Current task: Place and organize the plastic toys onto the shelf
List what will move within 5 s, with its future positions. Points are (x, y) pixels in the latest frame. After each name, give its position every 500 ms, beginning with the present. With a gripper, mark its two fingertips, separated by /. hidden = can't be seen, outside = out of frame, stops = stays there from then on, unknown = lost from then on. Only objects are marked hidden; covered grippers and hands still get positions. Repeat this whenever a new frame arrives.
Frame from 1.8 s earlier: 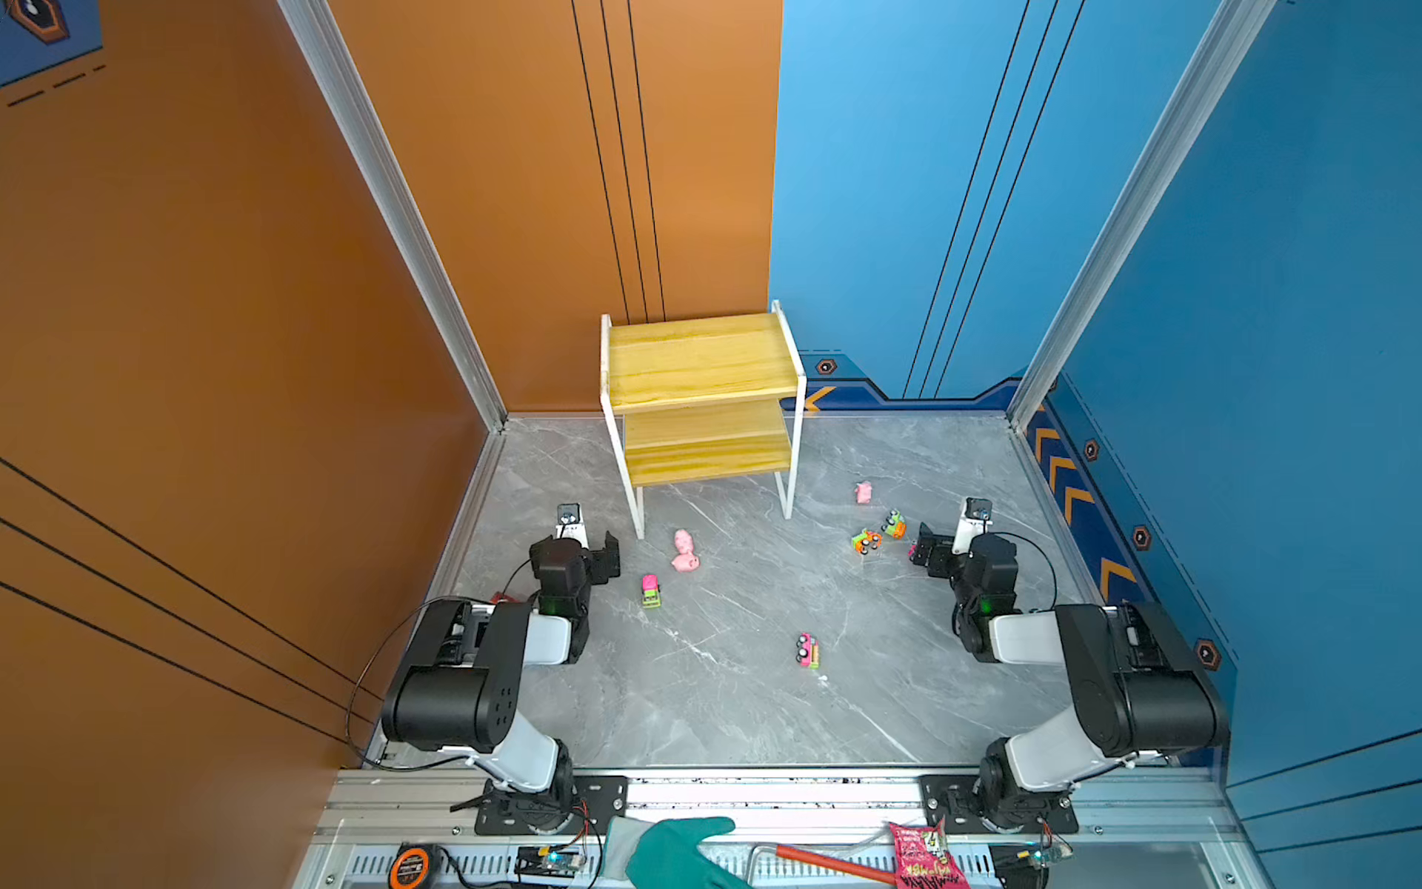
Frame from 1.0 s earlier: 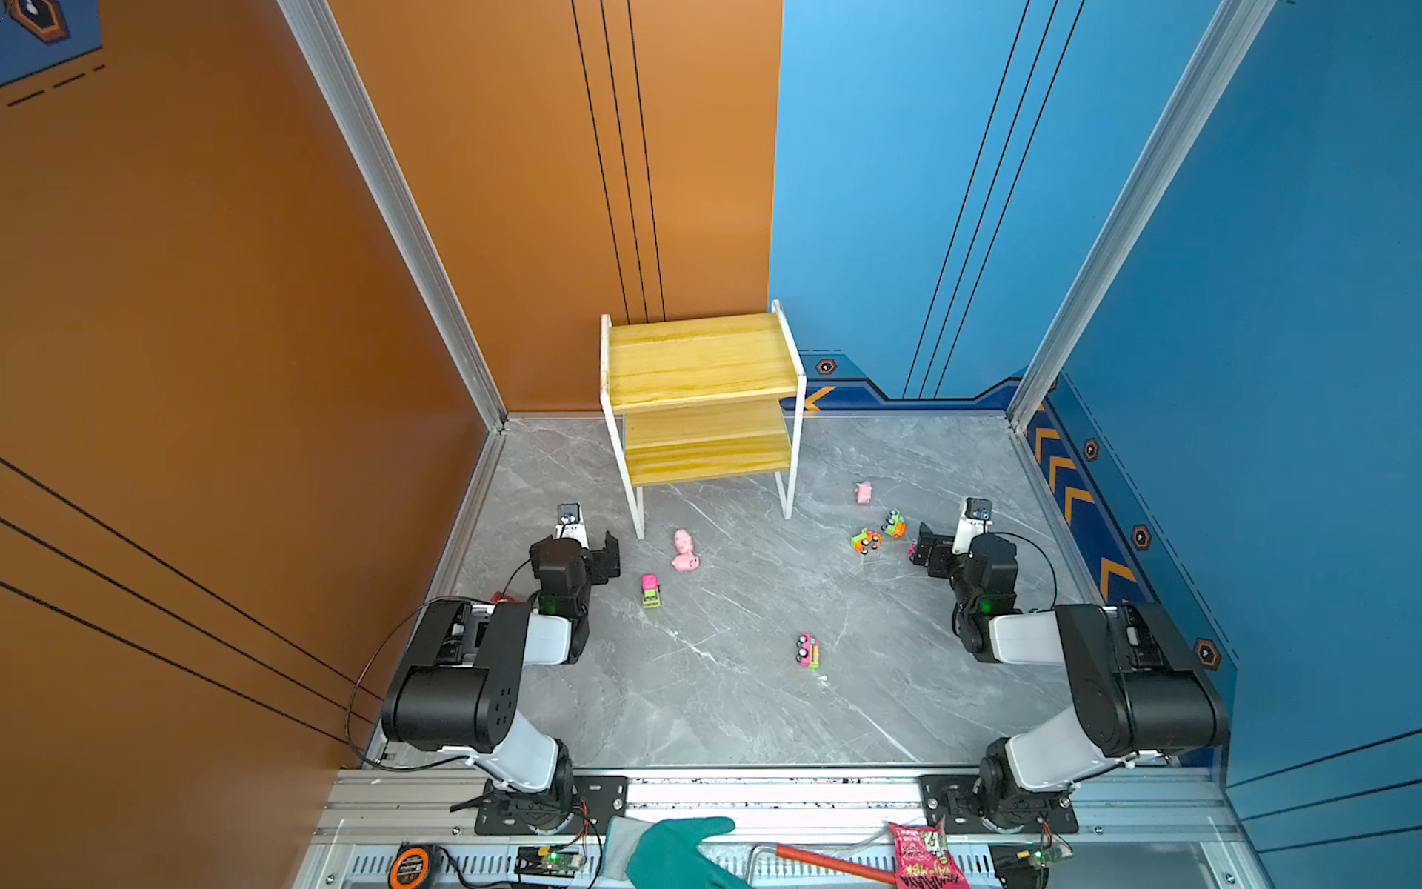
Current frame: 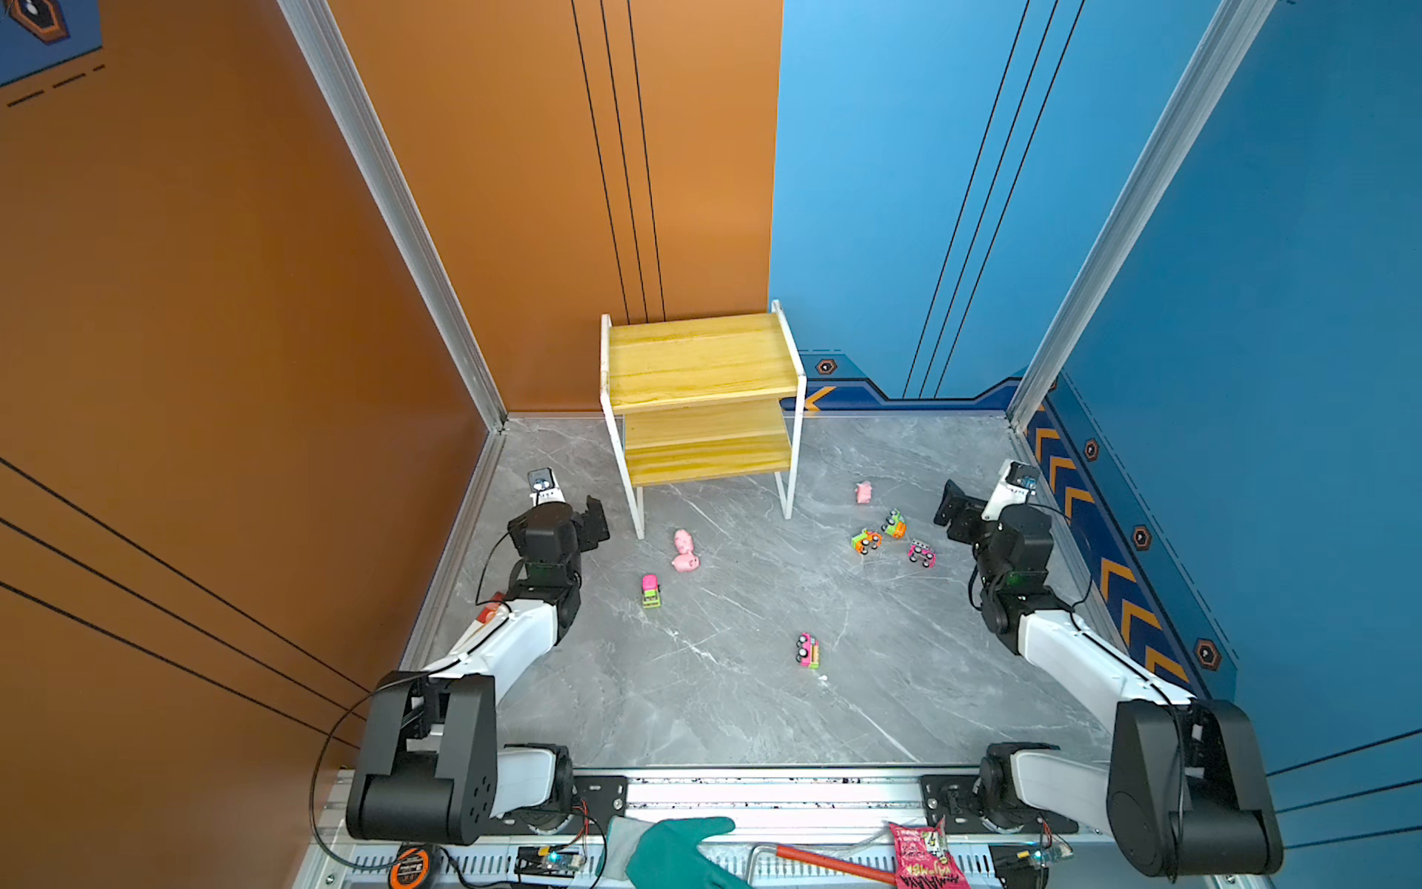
wooden shelf with white frame: (702, 404) (702, 404) (702, 404) (706, 404) (729, 402) (744, 400) stops
robot's left gripper: (533, 513)/(589, 500) (523, 473)/(558, 438) (579, 440)/(591, 417) (622, 420)/(626, 411) (659, 405)/(662, 399) (648, 412)/(660, 395) (570, 451)/(601, 427) (586, 513)/(626, 502) (603, 534)/(641, 527) stops
robot's right gripper: (948, 484)/(1001, 498) (867, 430)/(896, 452) (851, 426)/(869, 450) (855, 448)/(877, 470) (865, 473)/(894, 491) (874, 487)/(907, 503) (775, 561)/(812, 542) (708, 564)/(728, 531) (702, 590)/(712, 555) (691, 592)/(699, 557) (685, 606)/(692, 571)

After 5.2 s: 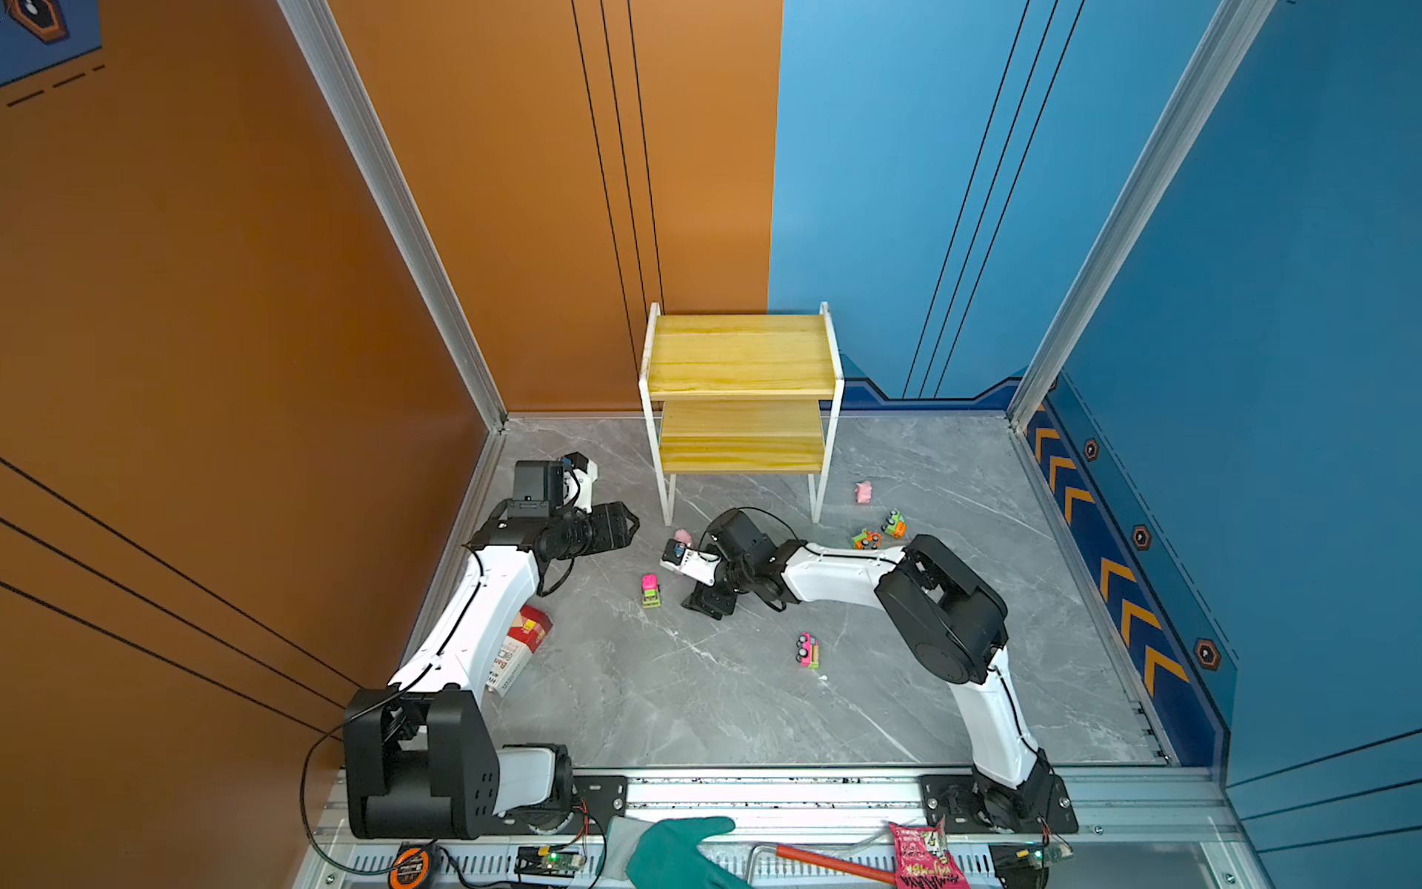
pink toy pig: hidden (678, 560) (675, 558) (675, 558) (675, 558) (683, 553) (709, 493) hidden hidden hidden hidden
robot's left gripper: (602, 531)/(637, 523) (600, 529)/(636, 520) (601, 527)/(636, 519) (603, 528)/(637, 519) (603, 529)/(638, 520) (603, 529)/(638, 520) (605, 521)/(639, 513) (612, 518)/(646, 511) (628, 520)/(662, 517) (638, 521)/(671, 520) (639, 521)/(673, 521)
robot's right gripper: (684, 605)/(695, 571) (675, 577)/(695, 552) (668, 566)/(687, 546) (668, 571)/(685, 552) (665, 568)/(677, 556) (676, 566)/(682, 559) (700, 497)/(707, 492) (749, 456)/(757, 454) (785, 435)/(794, 435) (789, 437)/(799, 438) (783, 434)/(808, 436)

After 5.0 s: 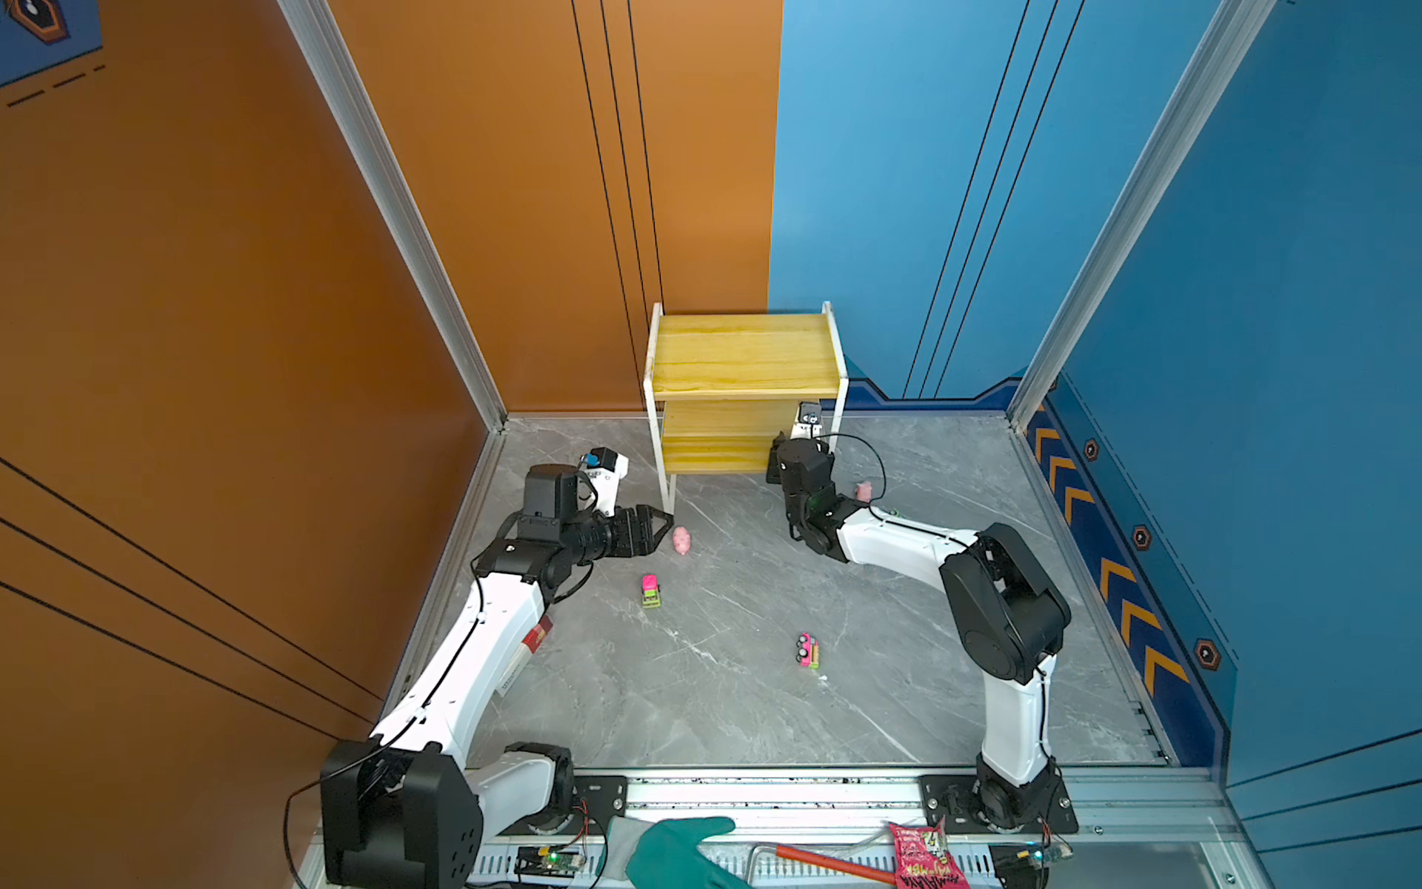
pink toy pig: (682, 540) (682, 540) (682, 540) (682, 540) (682, 540) (682, 540) (683, 539) (688, 545) (698, 561) (701, 576) (694, 578)
robot's left gripper: (639, 521)/(673, 521) (637, 522)/(673, 521) (628, 522)/(665, 519) (623, 528)/(661, 523) (600, 555)/(642, 547) (597, 559)/(639, 550) (598, 558)/(640, 550) (599, 557)/(640, 549) (623, 569)/(661, 561) (657, 574)/(684, 559) (672, 554)/(691, 540)
robot's right gripper: (783, 434)/(808, 436) (770, 429)/(808, 431) (769, 437)/(807, 439) (738, 513)/(772, 505) (691, 558)/(719, 545) (672, 552)/(698, 542) (676, 541)/(691, 537) (692, 547)/(700, 545) (708, 577)/(715, 571) (703, 586)/(709, 579) (691, 582)/(697, 575)

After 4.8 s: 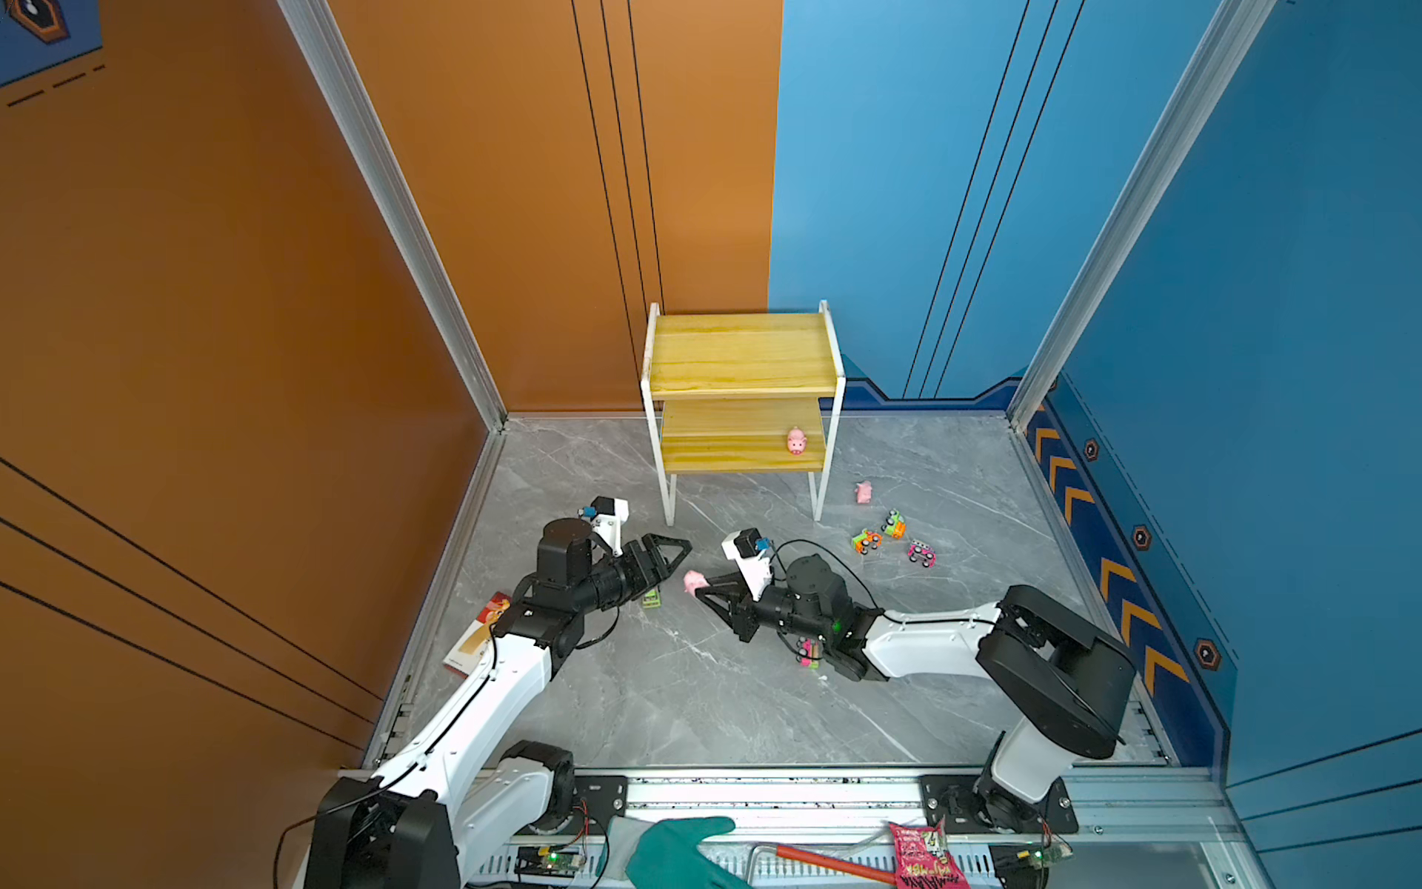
pink toy pig: (696, 582) (692, 572) (689, 562) (689, 556) (696, 562) hidden hidden hidden hidden hidden (771, 593)
robot's left gripper: (670, 562)/(690, 547) (675, 553)/(691, 542) (681, 554)/(693, 545) (688, 552)/(695, 547) (694, 560)/(705, 559) (729, 575)/(740, 580) (762, 579)/(769, 588) (766, 578)/(775, 591) (774, 582)/(788, 600) (750, 562)/(783, 587) (689, 555)/(741, 583)
robot's right gripper: (697, 592)/(703, 585) (686, 574)/(692, 568) (689, 565)/(695, 559) (686, 564)/(696, 555) (746, 566)/(766, 552) (851, 529)/(880, 528) (892, 528)/(922, 531) (895, 529)/(926, 532) (893, 529)/(926, 533) (857, 543)/(894, 536) (813, 564)/(843, 536)

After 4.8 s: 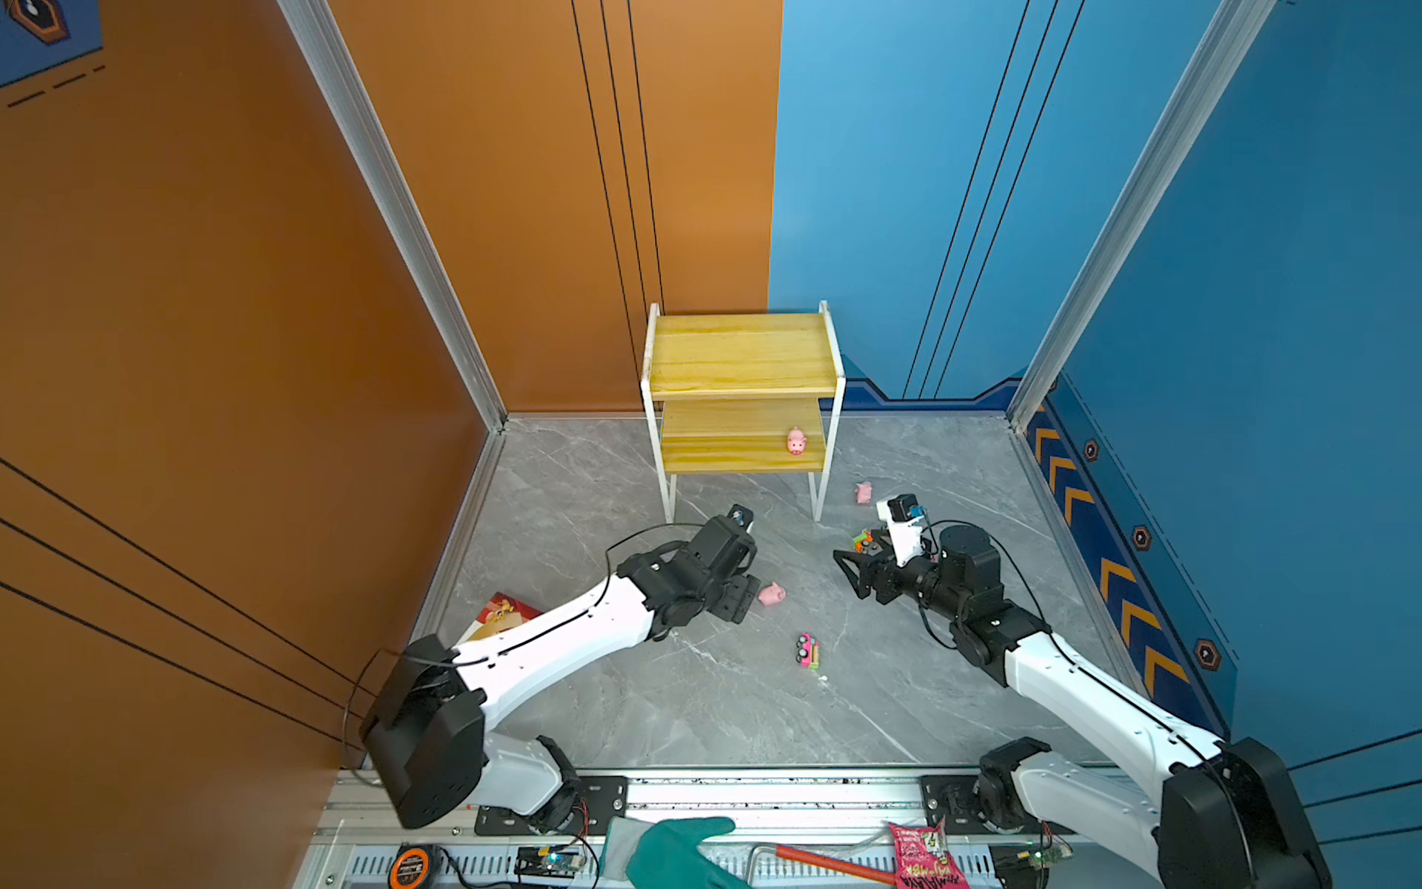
robot's left gripper: (705, 565)/(748, 589) (666, 543)/(717, 566) (662, 557)/(711, 579) (660, 553)/(709, 575) (655, 550)/(705, 570) (648, 543)/(698, 559) (638, 538)/(690, 553) (636, 537)/(688, 551) (639, 538)/(691, 553) (678, 554)/(725, 587) (680, 555)/(727, 589)
robot's right gripper: (834, 555)/(869, 535) (773, 586)/(792, 545) (775, 610)/(782, 570) (769, 607)/(772, 582) (768, 605)/(770, 592) (763, 601)/(769, 590) (757, 591)/(768, 582) (756, 584)/(774, 576) (747, 577)/(776, 560) (752, 602)/(776, 581) (751, 596)/(769, 579)

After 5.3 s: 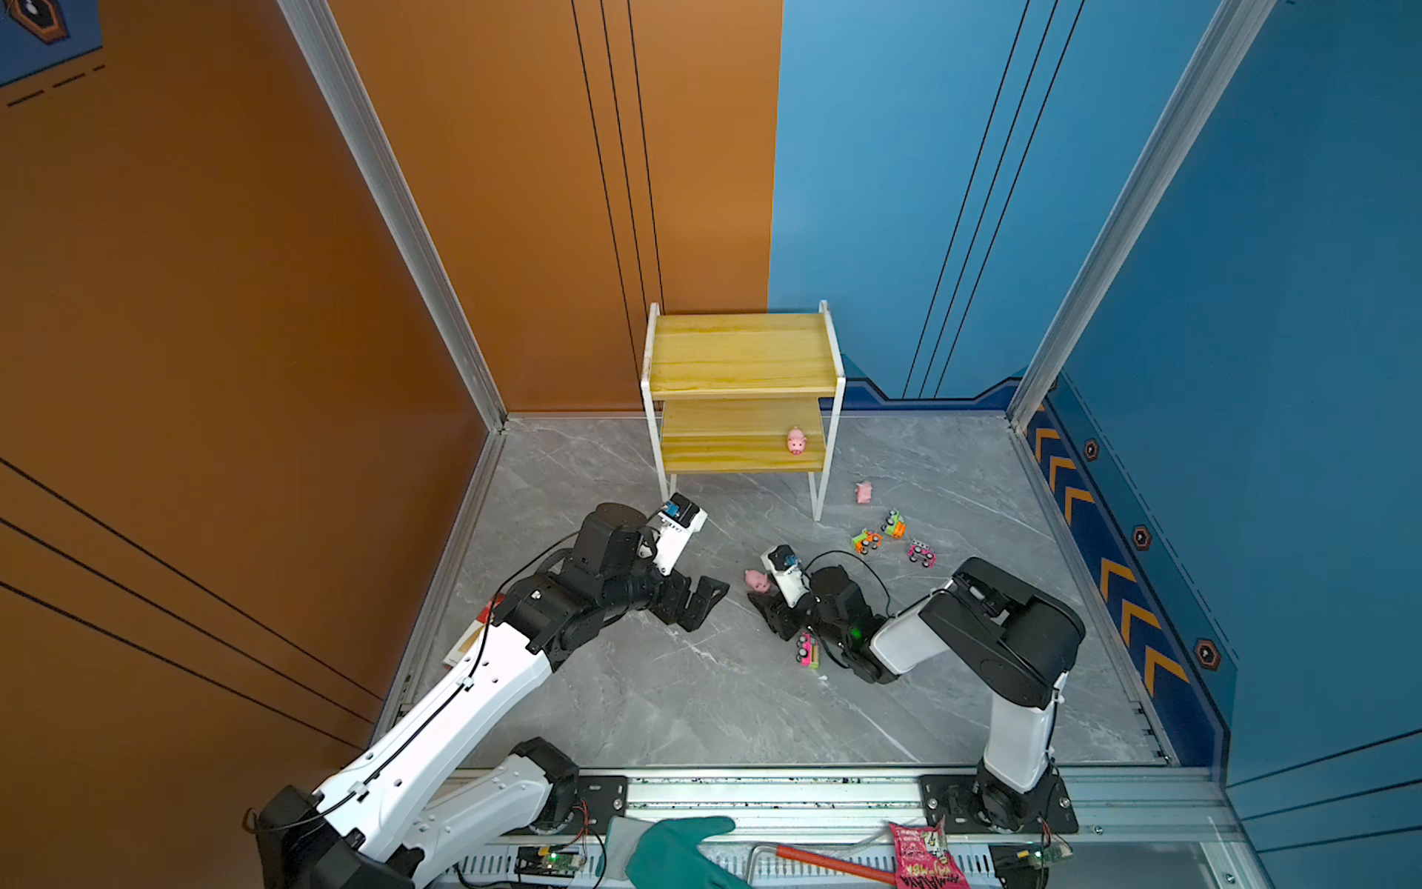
pink toy pig: (758, 580) (758, 580) (754, 580) (746, 569) (733, 527) hidden hidden hidden hidden (738, 444) (738, 444)
robot's left gripper: (680, 555)/(727, 590) (680, 555)/(727, 590) (681, 554)/(727, 589) (677, 551)/(724, 583) (635, 529)/(687, 548) stops
robot's right gripper: (750, 596)/(769, 579) (749, 590)/(768, 573) (748, 589)/(761, 576) (744, 587)/(752, 578) (729, 519)/(741, 511) (739, 469)/(752, 465) (750, 452)/(763, 450) (737, 447)/(749, 446) (730, 442)/(748, 441) (727, 466)/(767, 462) (793, 515)/(840, 512)

